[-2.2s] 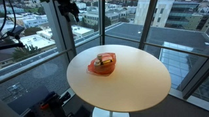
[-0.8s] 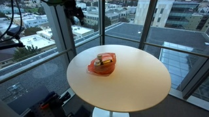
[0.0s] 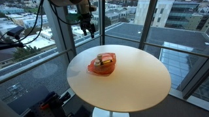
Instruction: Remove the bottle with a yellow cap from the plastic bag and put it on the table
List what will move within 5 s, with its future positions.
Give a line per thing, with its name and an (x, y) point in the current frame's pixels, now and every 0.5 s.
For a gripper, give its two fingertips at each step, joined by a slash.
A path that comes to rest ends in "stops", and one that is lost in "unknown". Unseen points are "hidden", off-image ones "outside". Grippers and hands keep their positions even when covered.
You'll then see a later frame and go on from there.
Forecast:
gripper: (93, 38)/(86, 36) (98, 42)/(93, 39) (99, 44)/(95, 41) (105, 50)/(100, 46) (106, 57)/(102, 53) (108, 61)/(104, 56) (108, 61)/(104, 56) (109, 62)/(105, 58) stops

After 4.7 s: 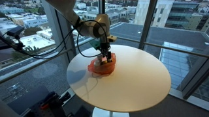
brown bottle with yellow cap: (106, 63) (106, 63) (106, 63) (106, 62) (106, 60) (105, 56) (103, 52) (104, 50) (111, 53) (118, 59) (121, 66)
gripper: (108, 62)/(104, 58) (109, 63)/(104, 59) (108, 64)/(104, 60) (108, 65)/(105, 62) (109, 63)/(106, 60) (106, 59)/(104, 57) (103, 54)/(101, 52) (104, 52)/(101, 49) (110, 55)/(108, 52) (118, 61)/(117, 58) (121, 70)/(120, 66)

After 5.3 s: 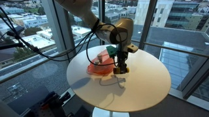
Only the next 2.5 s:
brown bottle with yellow cap: (121, 70) (119, 73) (117, 76) stops
gripper: (121, 73)/(119, 70) (119, 76)/(117, 72) (118, 78)/(115, 75) (119, 77)/(115, 70) (115, 64)/(110, 59) (107, 54)/(101, 50)

